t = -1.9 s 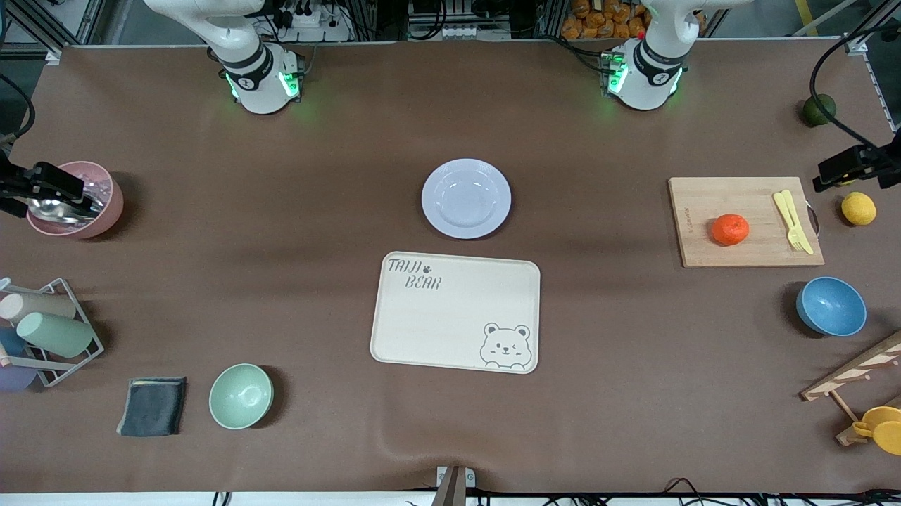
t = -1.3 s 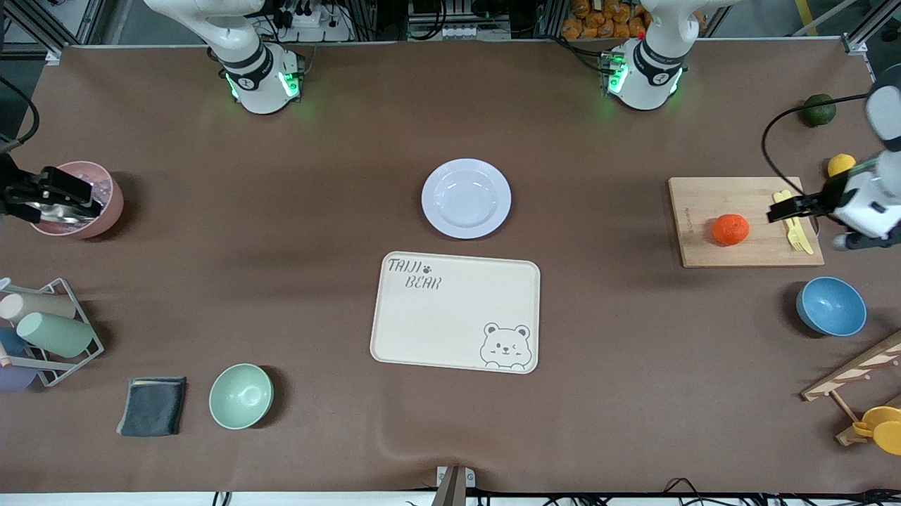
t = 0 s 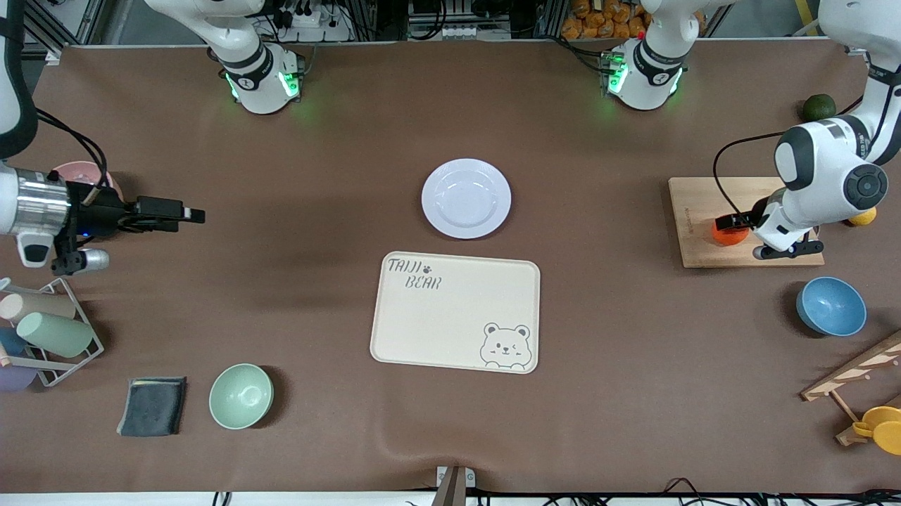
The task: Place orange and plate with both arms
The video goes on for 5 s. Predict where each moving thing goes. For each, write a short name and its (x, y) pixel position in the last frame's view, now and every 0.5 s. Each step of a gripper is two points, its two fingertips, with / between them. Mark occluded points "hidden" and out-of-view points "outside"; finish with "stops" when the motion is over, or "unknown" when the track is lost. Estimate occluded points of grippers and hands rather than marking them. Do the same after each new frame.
orange: (729, 229) (726, 237) (724, 245) (718, 252) (631, 235) (545, 217) hidden hidden hidden hidden (469, 200)
robot's left gripper: (721, 228)/(757, 222) (717, 229)/(750, 224) (721, 236)/(748, 233) (705, 250)/(735, 249) (623, 244)/(655, 241) (535, 218)/(564, 211) (473, 198)/(499, 189) (453, 197)/(477, 187) (450, 206)/(481, 193) (466, 219)/(500, 201) (569, 245)/(609, 222)
robot's right gripper: (180, 226)/(205, 217) (220, 223)/(242, 215) (242, 223)/(261, 216) (249, 223)/(267, 217) (266, 226)/(282, 220) (303, 223)/(317, 217) (326, 222)/(341, 213) (342, 222)/(360, 212) (359, 221)/(378, 210) (370, 220)/(389, 209) (389, 218)/(406, 208)

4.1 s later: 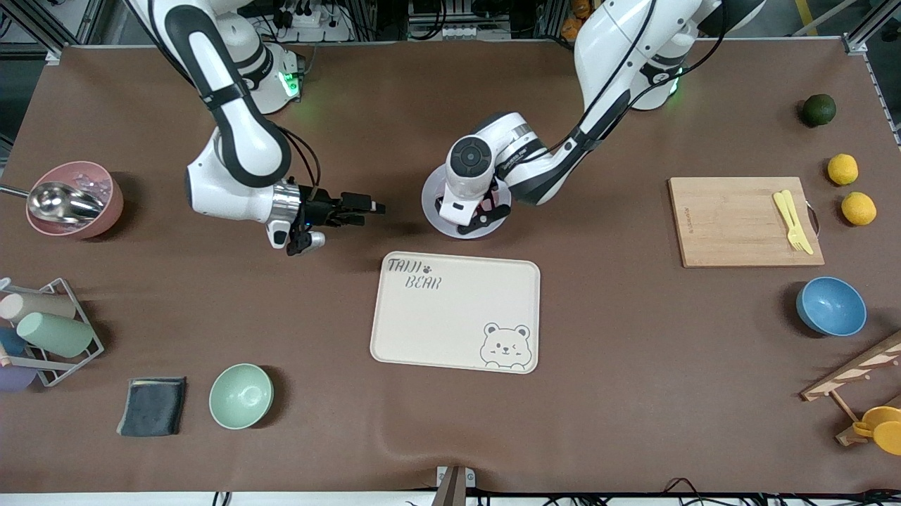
orange: hidden hidden (469, 200) (469, 200) (469, 200) (469, 200) (469, 200) (473, 203) (479, 208) (485, 214) (492, 217)
pale lavender plate: (466, 198) (466, 198) (466, 198) (466, 198) (466, 198) (466, 198) (466, 198) (469, 198) (473, 200) (479, 204) (485, 204)
robot's left gripper: (449, 209)/(481, 194) (490, 228)/(526, 207) (610, 249)/(652, 226) (736, 233)/(789, 216) (778, 208)/(838, 202) (791, 199)/(851, 194) (805, 184)/(866, 179) stops
robot's right gripper: (365, 220)/(385, 210) (374, 220)/(391, 208) (396, 217)/(412, 207) (406, 216)/(419, 209) (413, 213)/(424, 208) (419, 211)/(429, 206) (426, 207)/(434, 203) (429, 205)/(434, 203) (434, 205)/(436, 204) (441, 209)/(441, 208) (449, 203)/(449, 203)

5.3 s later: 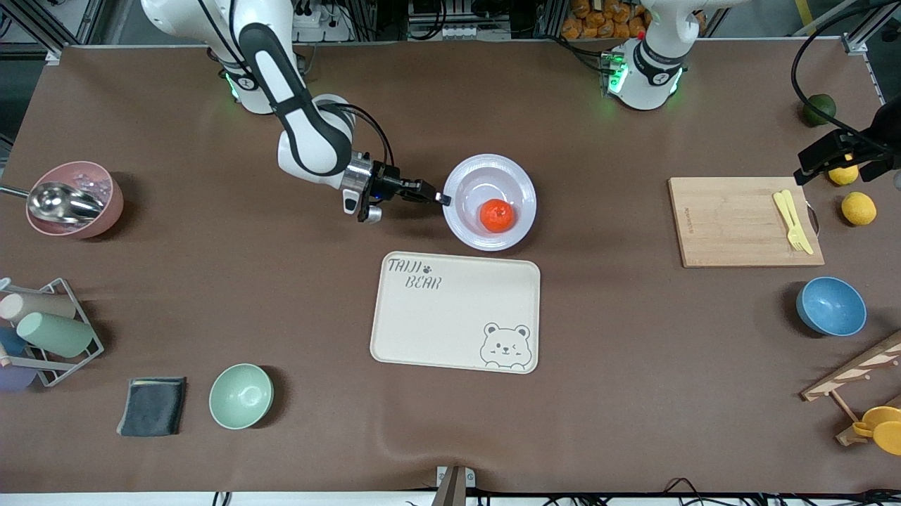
orange: (497, 215) (479, 256) (470, 297) (467, 310) stops
pale lavender plate: (490, 202) (473, 242) (464, 282) (461, 296) stops
robot's right gripper: (450, 202)/(451, 202) (426, 237)/(426, 237) (423, 284)/(424, 284) (420, 293)/(420, 293) (419, 293)/(422, 291) (397, 297)/(409, 291) (389, 292)/(406, 291) (356, 292)/(372, 291) (286, 293)/(303, 292) (230, 291)/(249, 289) (144, 274)/(177, 270)

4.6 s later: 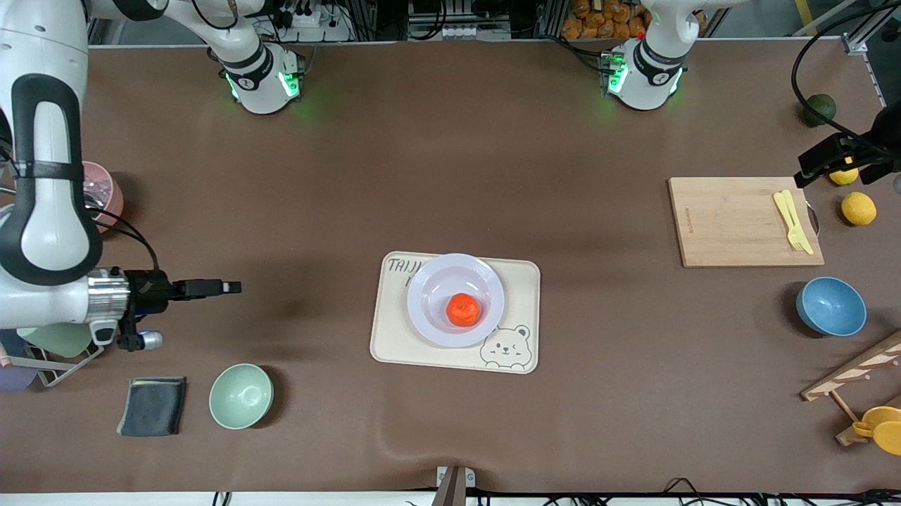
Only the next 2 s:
robot's right gripper: (221, 290)/(241, 288) (127, 271)/(163, 266) (50, 245)/(101, 243) (49, 223)/(99, 221) (51, 215)/(106, 211)

